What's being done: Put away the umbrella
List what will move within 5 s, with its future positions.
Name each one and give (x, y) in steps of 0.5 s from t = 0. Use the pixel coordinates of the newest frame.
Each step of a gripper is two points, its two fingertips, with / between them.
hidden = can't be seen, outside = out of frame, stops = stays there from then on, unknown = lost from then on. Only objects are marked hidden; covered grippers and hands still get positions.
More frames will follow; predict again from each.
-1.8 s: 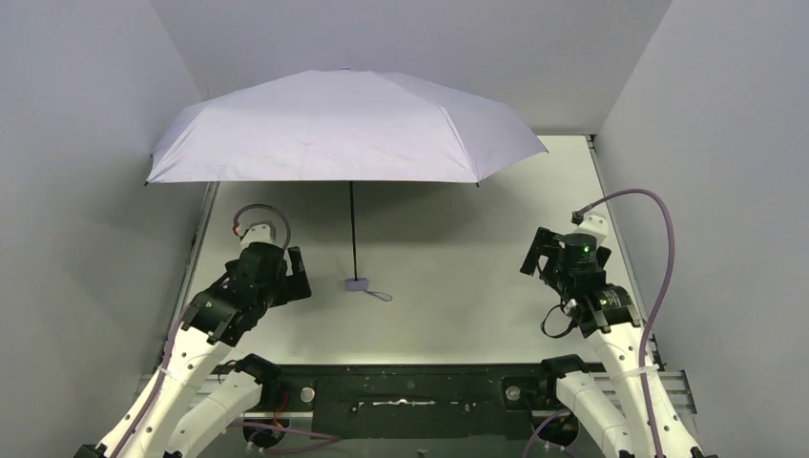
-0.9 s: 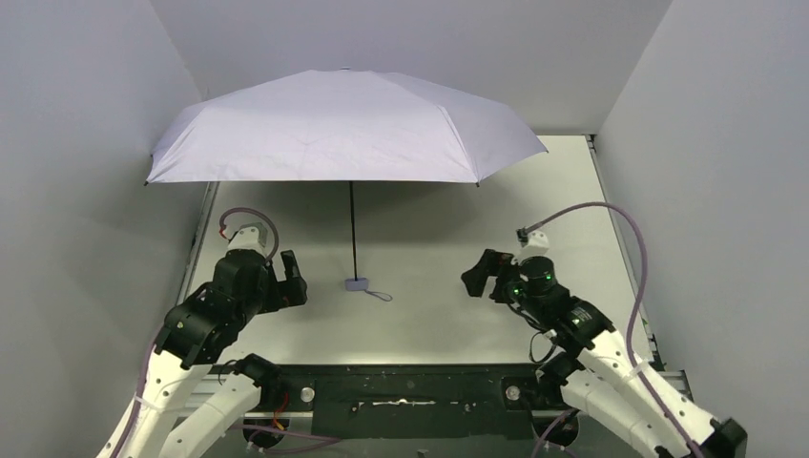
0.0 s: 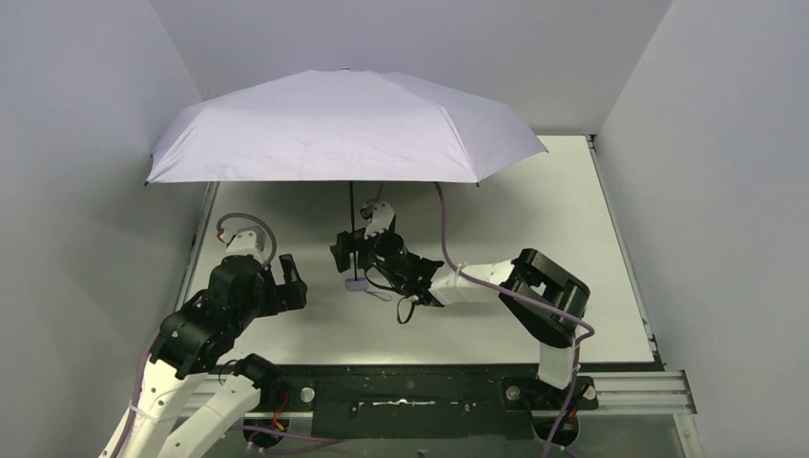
lavender folding umbrella: (346, 142) (346, 142) (351, 134) (352, 126) (367, 114) (403, 107) (420, 102) (398, 98) (388, 106) (392, 118) (406, 129)
robot's left gripper: (263, 291)/(305, 285) (264, 291)/(306, 285) (265, 291)/(307, 286) (266, 291)/(308, 286) (284, 278)/(324, 275) (337, 219)/(371, 221) (374, 214)/(400, 221) (398, 214)/(405, 217) (395, 220)/(397, 221) (382, 229)/(385, 229) (395, 235)/(398, 236)
robot's right gripper: (332, 246)/(366, 232) (340, 190)/(373, 186) (330, 161)/(354, 159) (342, 151)/(347, 150) (348, 147)/(351, 147) (374, 142)/(377, 143) (380, 149)/(382, 150) (364, 149)/(365, 150) (361, 156)/(369, 157) (388, 201)/(410, 200) (421, 225)/(447, 225)

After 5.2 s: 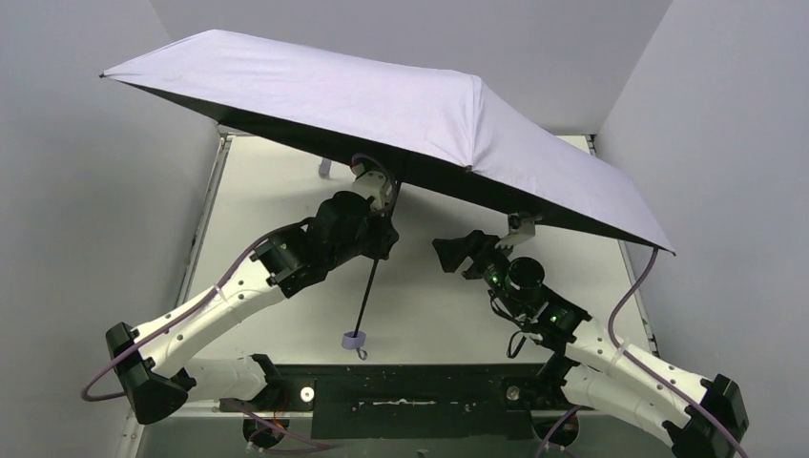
lavender folding umbrella: (411, 133) (416, 134) (417, 139) (422, 139) (428, 136) (432, 131) (431, 129) (430, 127) (429, 126) (433, 133) (437, 148)
robot's left gripper: (394, 233)/(397, 234) (399, 231)/(402, 232) (401, 234)/(404, 235) (405, 237)/(408, 238) (408, 239)/(411, 240) (408, 239)/(411, 240) (408, 238)/(411, 239) (409, 238)/(412, 239) (410, 238)/(413, 239) (406, 236)/(409, 237) (388, 238)/(390, 240)
robot's right gripper: (435, 240)/(463, 241) (431, 267)/(464, 262) (423, 225)/(455, 225) (420, 194)/(449, 201) (421, 154)/(445, 167) (423, 124)/(443, 141) (422, 111)/(438, 129) (422, 114)/(434, 128) (424, 114)/(431, 122) (423, 124)/(428, 128) (421, 159)/(426, 163)

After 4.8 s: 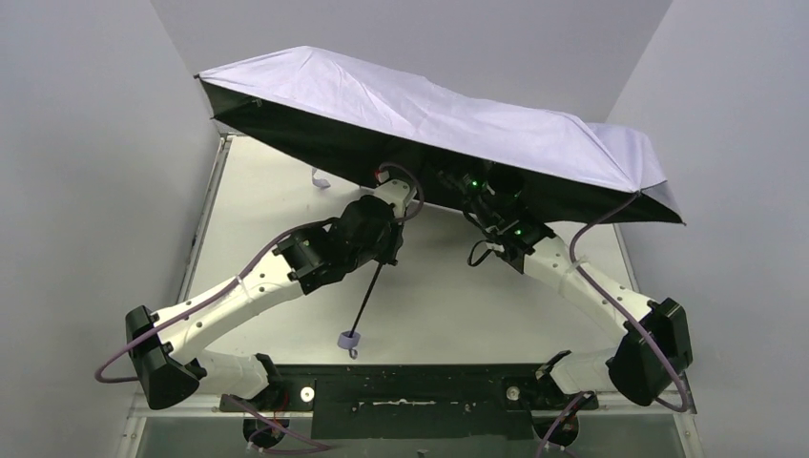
lavender folding umbrella: (439, 142) (436, 154) (434, 166) (428, 175) (435, 170) (443, 164) (453, 166) (446, 182) (433, 199) (416, 198) (396, 192)
robot's left gripper: (398, 238)/(401, 239) (380, 242)/(383, 244) (379, 226)/(382, 227) (379, 216)/(381, 217) (350, 222)/(379, 235) (347, 274)/(379, 288) (348, 298)/(363, 306) (354, 296)/(362, 300) (369, 242)/(379, 247) (369, 242)/(379, 246) (335, 231)/(347, 235)
robot's right gripper: (422, 143)/(427, 147) (413, 170)/(418, 174) (386, 189)/(391, 192) (377, 195)/(381, 199) (391, 195)/(396, 200) (410, 183)/(414, 188) (419, 181)/(422, 186) (419, 187)/(424, 192) (369, 232)/(373, 236) (370, 229)/(375, 232) (336, 216)/(339, 221)

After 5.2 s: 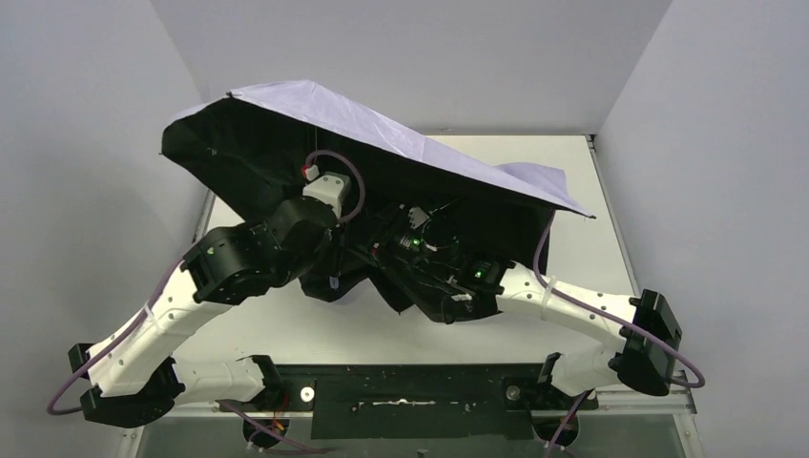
lavender folding umbrella: (384, 199) (404, 214) (393, 211) (396, 223) (416, 236) (436, 249) (436, 253) (437, 254) (439, 254) (436, 256) (434, 259)
robot's left gripper: (334, 248)/(345, 251) (358, 267)/(368, 269) (357, 261)/(367, 262) (363, 269)/(372, 271) (373, 270)/(381, 273) (378, 279)/(386, 284) (377, 283)/(385, 288) (378, 285)/(386, 290) (382, 283)/(390, 288) (386, 278)/(393, 283) (381, 283)/(389, 287)
robot's right gripper: (336, 231)/(339, 237) (367, 243)/(372, 250) (400, 259)/(419, 273) (449, 259)/(474, 269) (487, 243)/(523, 246) (524, 162)/(569, 161) (522, 173)/(548, 177) (483, 211)/(497, 213) (444, 240)/(455, 240) (424, 258)/(431, 258) (464, 216)/(492, 216)

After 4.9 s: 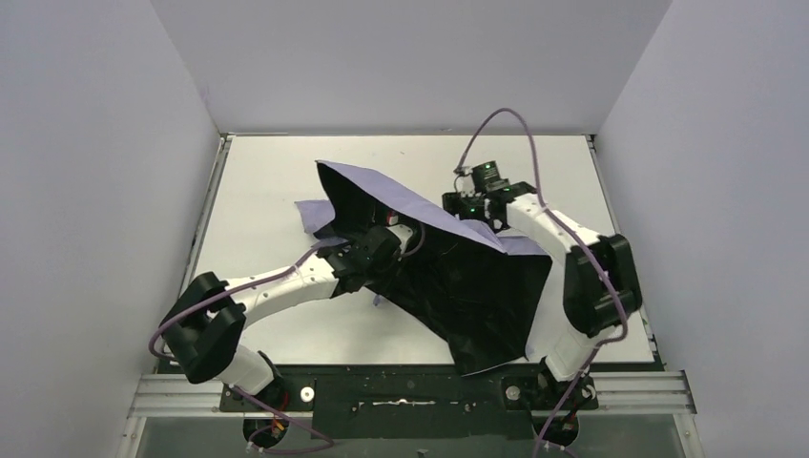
lavender folding umbrella: (435, 259) (427, 257) (426, 258) (426, 258) (424, 260) (422, 261) (420, 263) (422, 263) (424, 263) (421, 260) (414, 257)
robot's left gripper: (384, 281)/(392, 285) (382, 279)/(393, 283) (368, 290)/(398, 305) (342, 253)/(372, 272) (287, 190)/(329, 195) (291, 171)/(327, 175) (318, 217)/(342, 219) (351, 223)/(366, 225) (385, 239)/(399, 243) (382, 240)/(406, 248) (307, 185)/(337, 186)
robot's right gripper: (444, 237)/(468, 234) (515, 188)/(553, 195) (518, 217)/(552, 221) (510, 200)/(544, 201) (485, 225)/(511, 228) (469, 246)/(488, 247) (460, 253)/(477, 254) (445, 254)/(460, 256) (424, 245)/(438, 247) (422, 243)/(447, 242) (492, 234)/(519, 237)

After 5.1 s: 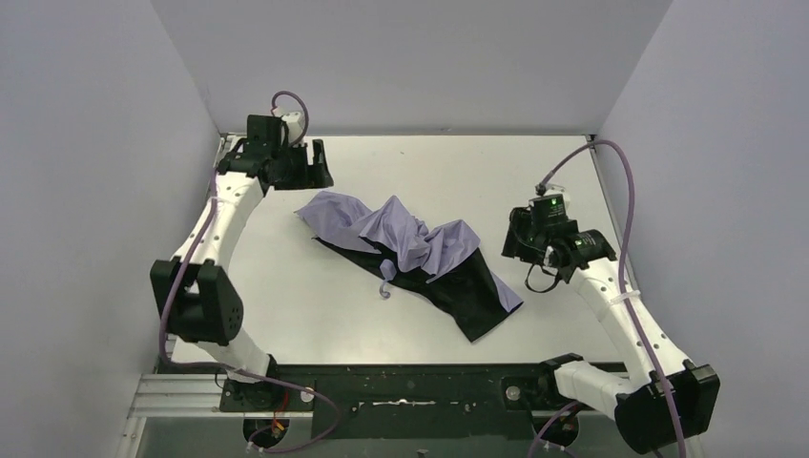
lavender folding umbrella: (412, 256) (412, 256) (412, 256) (412, 256) (414, 256) (418, 256) (422, 256) (420, 254) (422, 258) (418, 271) (418, 280)
robot's left gripper: (305, 184)/(332, 183) (309, 188)/(329, 186) (301, 192)/(310, 191) (294, 192)/(295, 192) (304, 206)/(305, 206) (317, 226)/(318, 226) (356, 233)/(358, 233) (388, 245)/(390, 246) (403, 264)/(404, 264) (405, 272)/(407, 273) (389, 260)/(394, 261)
robot's right gripper: (506, 249)/(532, 255) (531, 286)/(545, 292) (542, 290)/(545, 291) (535, 297)/(538, 299) (528, 301)/(530, 303) (502, 300)/(505, 301) (477, 280)/(480, 281) (451, 264)/(454, 265) (435, 258)/(438, 259) (434, 275)/(438, 275) (464, 287)/(469, 287)

